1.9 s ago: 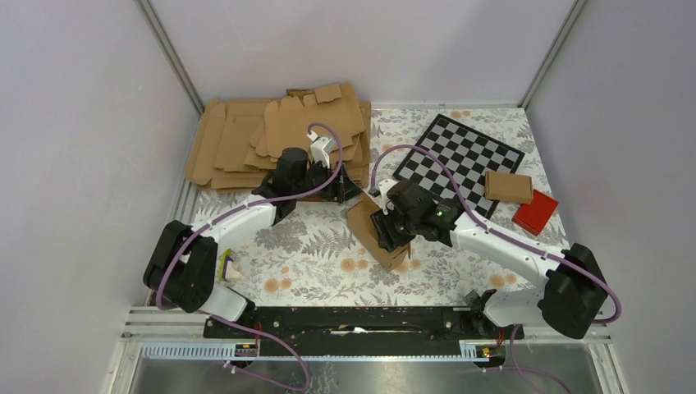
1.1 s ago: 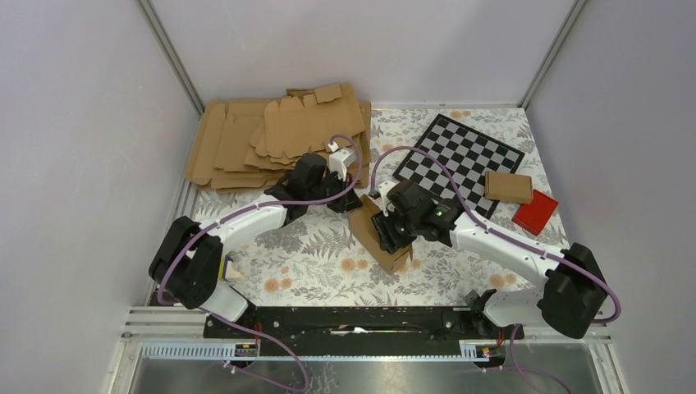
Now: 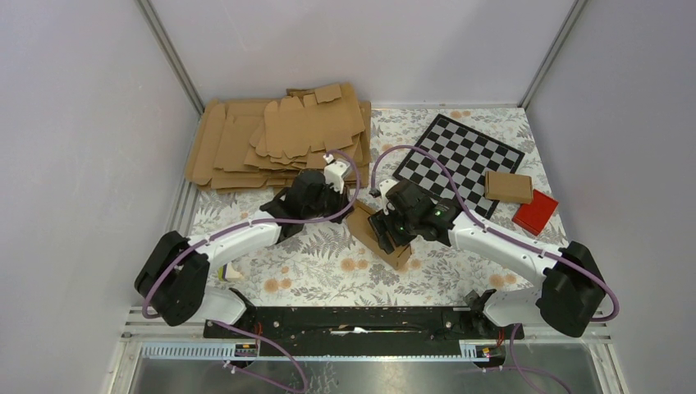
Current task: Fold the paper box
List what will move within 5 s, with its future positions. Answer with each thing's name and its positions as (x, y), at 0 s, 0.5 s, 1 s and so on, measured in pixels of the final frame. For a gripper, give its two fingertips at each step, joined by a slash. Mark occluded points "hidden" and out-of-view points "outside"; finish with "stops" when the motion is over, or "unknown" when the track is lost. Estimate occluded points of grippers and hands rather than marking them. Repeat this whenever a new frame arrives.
robot's right gripper: (380, 246)/(398, 233) (381, 245)/(403, 230) (381, 242)/(407, 228) (404, 239)/(426, 234) (417, 244)/(429, 243) (415, 240)/(419, 241) (417, 241)/(419, 241) (417, 240)/(418, 241) (419, 242)/(419, 242) (419, 242)/(420, 242) (408, 234)/(437, 236)

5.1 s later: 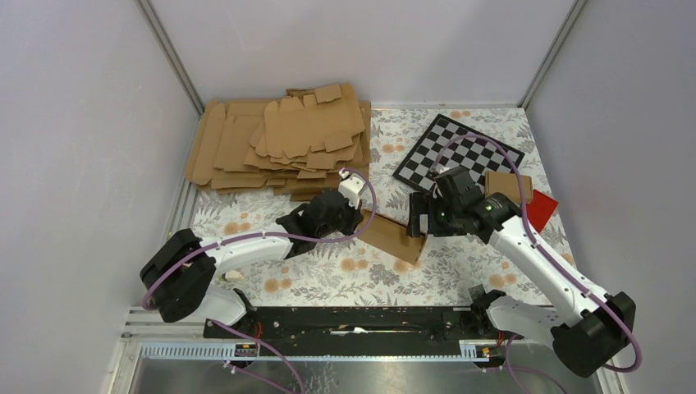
robot's left gripper: (363, 217)/(363, 217) (363, 218)/(363, 218) (364, 219)/(364, 219) (364, 219)/(364, 219) (364, 219)/(364, 220) (352, 221)/(361, 227) (371, 203)/(371, 203) (368, 219)/(368, 219) (368, 219)/(368, 219) (353, 216)/(357, 218) (317, 210)/(340, 216)
robot's right gripper: (407, 232)/(438, 231) (409, 223)/(429, 220) (413, 245)/(419, 245) (407, 224)/(420, 222) (407, 244)/(412, 243) (408, 246)/(412, 245) (408, 245)/(412, 245) (410, 239)/(415, 238) (422, 245)/(422, 245) (395, 229)/(422, 223) (380, 239)/(404, 223)

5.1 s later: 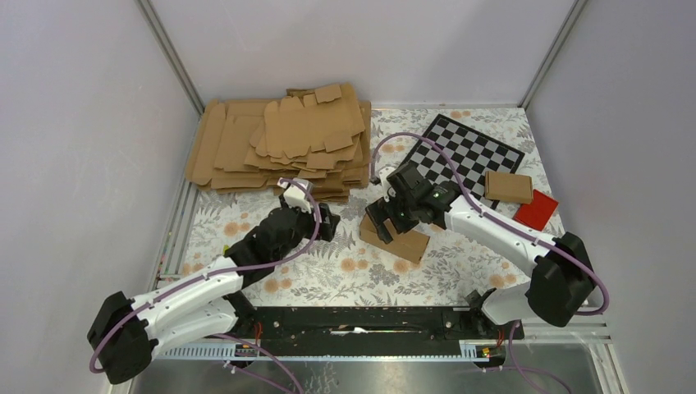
brown cardboard box: (395, 238) (396, 237) (432, 192) (471, 147) stops
robot's left gripper: (314, 209)/(338, 216) (312, 209)/(336, 215) (303, 219)/(327, 224) (303, 218)/(327, 223) (303, 219)/(328, 224) (301, 218)/(329, 224) (296, 213)/(325, 218) (247, 197)/(279, 191) (240, 198)/(270, 194) (245, 191)/(275, 189) (236, 192)/(265, 186)
robot's right gripper: (380, 237)/(403, 219) (385, 245)/(400, 230) (416, 182)/(428, 173) (467, 153)/(476, 146) (438, 144)/(468, 139) (442, 197)/(472, 200) (455, 203)/(485, 206) (459, 192)/(489, 197) stops

